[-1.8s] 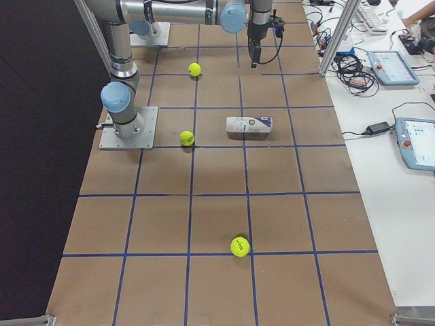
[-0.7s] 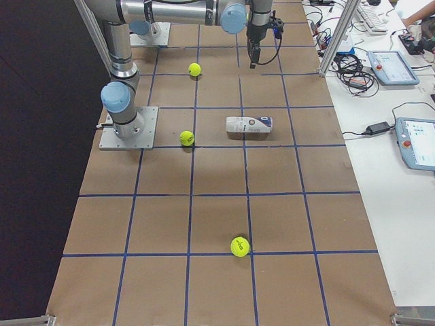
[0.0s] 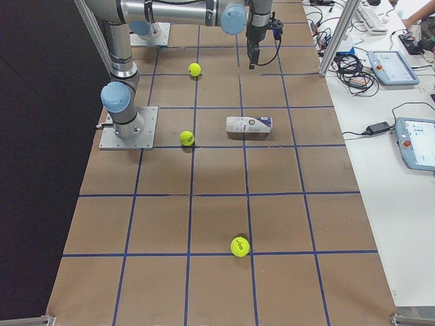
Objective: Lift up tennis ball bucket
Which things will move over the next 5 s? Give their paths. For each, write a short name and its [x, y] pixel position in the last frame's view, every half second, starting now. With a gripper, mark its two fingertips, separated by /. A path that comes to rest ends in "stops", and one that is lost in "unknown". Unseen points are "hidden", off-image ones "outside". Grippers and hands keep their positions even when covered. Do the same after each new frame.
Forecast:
white tennis ball can: [249, 125] [249, 125] [249, 125] [249, 125] [249, 124] [250, 117] [255, 97] [260, 77] [262, 70] stops
robot's right gripper: [249, 55]/[251, 69] [248, 66]/[249, 80] [251, 89]/[252, 103] [252, 106]/[253, 120] [252, 114]/[252, 128] [249, 117]/[249, 130] [254, 114]/[255, 121] [259, 76]/[265, 82] [259, 60]/[269, 62] [258, 64]/[269, 64] [256, 65]/[270, 65]

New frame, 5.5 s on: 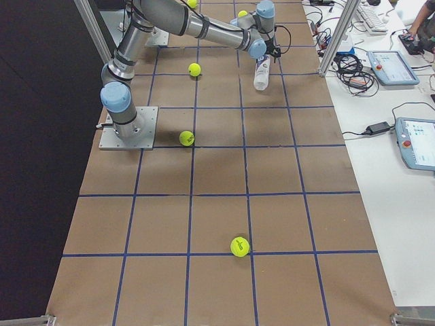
white tennis ball can: [262, 73] [262, 73] [262, 73] [262, 73] [262, 73] [262, 73] [262, 73] [263, 68] [265, 63] [266, 58] hidden
robot's left gripper: outside outside outside outside/[266, 8] [276, 19]/[277, 20] [274, 40]/[277, 35] [268, 51]/[271, 47] [261, 61]/[264, 57] [261, 61]/[263, 58] [266, 45]/[267, 45] [263, 29]/[264, 29]
robot's right gripper: [257, 61]/[273, 61] [269, 48]/[285, 52] [269, 47]/[280, 56] [255, 44]/[262, 56] [251, 47]/[255, 60] stops

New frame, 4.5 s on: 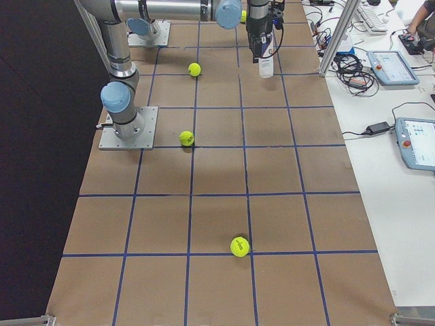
white tennis ball can: [266, 58] hidden hidden hidden hidden hidden hidden hidden [263, 44] stops
robot's left gripper: [266, 44]/[267, 44] [263, 29]/[264, 29] [264, 11]/[265, 11] [262, 7]/[262, 8] [260, 10]/[260, 11] [263, 18]/[263, 19] [266, 28]/[266, 29] [263, 36]/[263, 36] [263, 35]/[263, 38] [263, 20]/[260, 30] [249, 1]/[247, 11]

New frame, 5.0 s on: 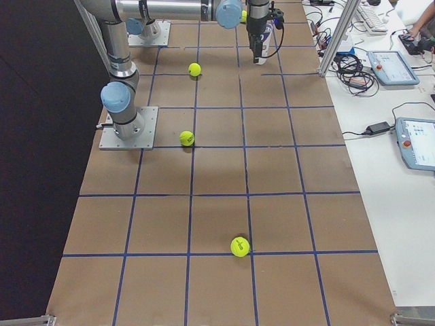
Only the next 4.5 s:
robot's left gripper: [250, 3]/[249, 13] outside/[233, 0] outside outside outside stops

